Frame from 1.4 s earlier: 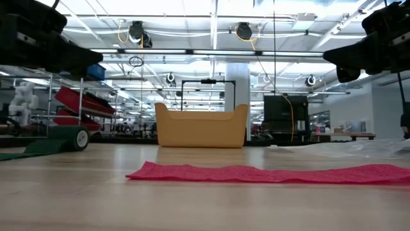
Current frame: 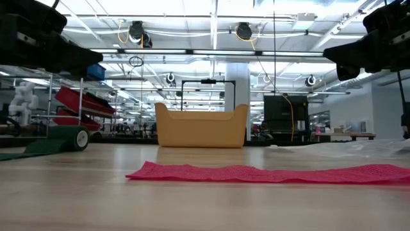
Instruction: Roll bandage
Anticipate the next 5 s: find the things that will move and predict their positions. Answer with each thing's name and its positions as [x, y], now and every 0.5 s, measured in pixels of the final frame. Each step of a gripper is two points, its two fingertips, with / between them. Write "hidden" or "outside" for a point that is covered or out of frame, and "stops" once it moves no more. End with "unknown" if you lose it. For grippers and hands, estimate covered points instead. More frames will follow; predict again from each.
left gripper: [102, 56]/[101, 59] [102, 56]/[101, 59] [102, 55]/[101, 59] [102, 56]/[101, 59] outside outside [143, 16]/[142, 21] [146, 22]/[145, 27] [148, 15]/[147, 19] [147, 10]/[146, 15] [143, 4]/[141, 7]
right gripper: [324, 52]/[324, 56] outside outside [250, 32]/[251, 37] [252, 40]/[253, 46] [254, 46]/[254, 51] [260, 48]/[261, 53] [289, 35]/[291, 39] [320, 13]/[322, 17] outside outside

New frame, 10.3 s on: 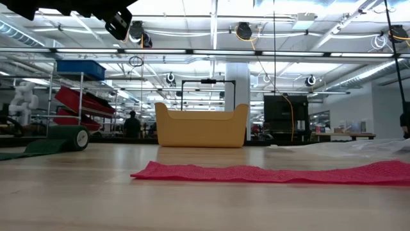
pink bandage: [282, 174] [280, 175] [311, 134] [272, 104] [224, 94] [245, 81] [247, 92] [164, 114] [119, 110] [119, 104] [157, 103]

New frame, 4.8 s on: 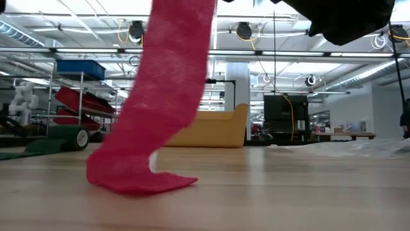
pink bandage: [160, 99] [152, 109] [163, 110] [167, 110] [165, 109] stops

